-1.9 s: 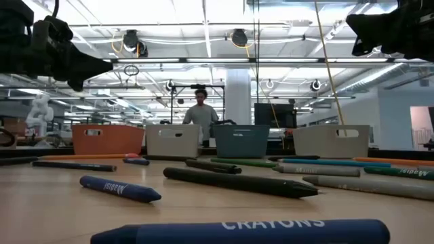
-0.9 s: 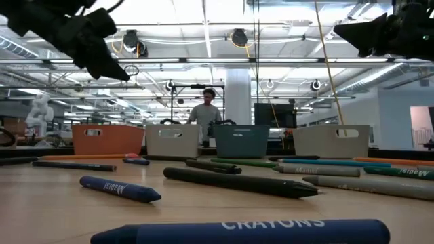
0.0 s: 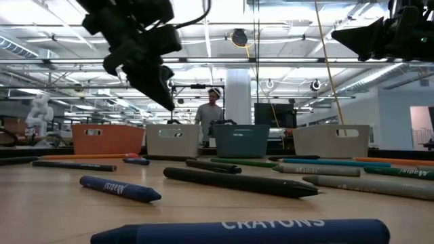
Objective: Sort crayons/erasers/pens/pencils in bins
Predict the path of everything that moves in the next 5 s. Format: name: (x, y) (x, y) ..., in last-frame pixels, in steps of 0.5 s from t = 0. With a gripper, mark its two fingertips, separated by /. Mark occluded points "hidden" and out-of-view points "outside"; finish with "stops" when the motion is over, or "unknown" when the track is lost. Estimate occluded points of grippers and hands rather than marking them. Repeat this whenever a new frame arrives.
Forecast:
black pen: (213, 166) (213, 166) (213, 166) (213, 166) (211, 165) (209, 165) (209, 165) (207, 140) (200, 86) (187, 95) hidden
robot's left gripper: (174, 110)/(174, 110) (190, 133)/(187, 134) (206, 150)/(194, 155) (194, 166)/(182, 170) (170, 171)/(163, 173) (171, 172)/(164, 173) (174, 172)/(166, 173) (167, 160)/(165, 161) (178, 77)/(177, 77) (175, 101)/(176, 100) (167, 130)/(168, 129)

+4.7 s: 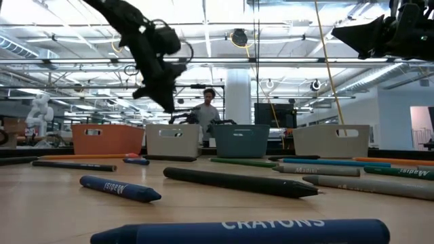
robot's left gripper: (171, 114)/(172, 114) (166, 136)/(167, 136) (168, 143)/(170, 142) (168, 143)/(169, 142) (164, 144)/(169, 142) (175, 98)/(175, 98) (184, 71)/(184, 71) (176, 74)/(176, 74) (170, 74)/(170, 74) stops
robot's right gripper: (332, 42)/(332, 42) (332, 42)/(332, 42) (332, 42)/(332, 42) (332, 42)/(332, 42) (332, 42)/(332, 42) (332, 44)/(332, 44) (324, 59)/(324, 59) (316, 83)/(316, 83) (309, 96)/(309, 96) (313, 112)/(313, 112) (319, 133)/(322, 136)

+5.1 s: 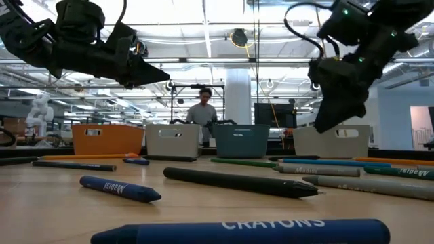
light blue colored pencil: (335, 162) (335, 162) (335, 162) (335, 162) (336, 157) (331, 141) (312, 104) (323, 111) hidden hidden hidden
robot's right gripper: (312, 127)/(316, 131) (313, 142)/(318, 144) (322, 161)/(326, 160) (327, 166)/(329, 165) (331, 167)/(332, 167) (320, 138)/(321, 138) (303, 99)/(304, 100) (322, 114)/(323, 114) (327, 138)/(328, 138) (326, 147)/(327, 146) (322, 141)/(326, 140)

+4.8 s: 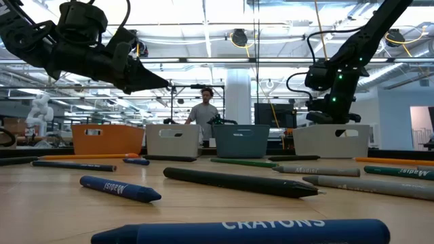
robot's left gripper: (169, 84)/(169, 84) (168, 85)/(168, 85) (168, 88)/(168, 88) (167, 89)/(167, 89) (167, 90)/(167, 90) (167, 90)/(167, 90) (167, 91)/(167, 91) stops
robot's right gripper: (325, 145)/(326, 145) (318, 124)/(322, 123) (307, 90)/(307, 90) (308, 91)/(308, 91) (331, 97)/(331, 97) (342, 96)/(342, 96) (378, 110)/(378, 110) (402, 143)/(409, 143) (407, 160)/(420, 161) (409, 170)/(420, 170) (417, 171)/(419, 171)

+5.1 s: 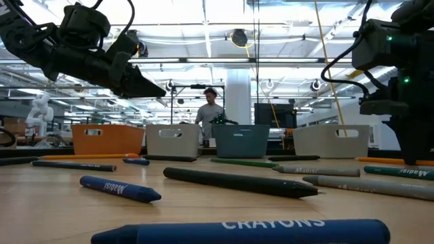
orange pencil with pink eraser cap: (399, 161) (327, 106) (280, 76) (258, 84) (247, 109) (243, 123) (238, 126) hidden hidden hidden hidden
robot's right gripper: (414, 169)/(416, 169) (322, 109)/(323, 111) (275, 75)/(276, 77) (252, 78)/(253, 79) (246, 114)/(247, 115) (242, 126)/(243, 126) (239, 135)/(240, 135) (236, 134)/(238, 135) (236, 128)/(240, 131) (255, 82)/(255, 82) (282, 72)/(282, 72)

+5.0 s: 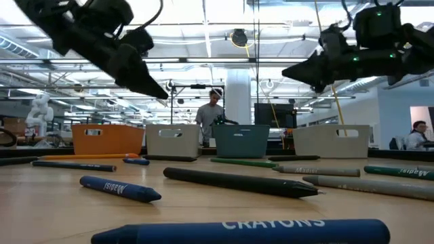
robot's left gripper: (168, 97)/(167, 97) (129, 96)/(128, 96) outside outside outside outside outside (2, 125)/outside (116, 84)/(116, 84) (113, 104)/(116, 104) (116, 122)/(116, 122)
robot's right gripper: (282, 72)/(282, 72) (287, 61)/(287, 61) (288, 61)/(288, 61) (288, 62)/(288, 62) (288, 63)/(288, 63) (288, 62)/(288, 62) (288, 62)/(288, 62) (288, 62)/(288, 62) (288, 62)/(288, 62) (288, 59)/(288, 59) (288, 56)/(288, 56)

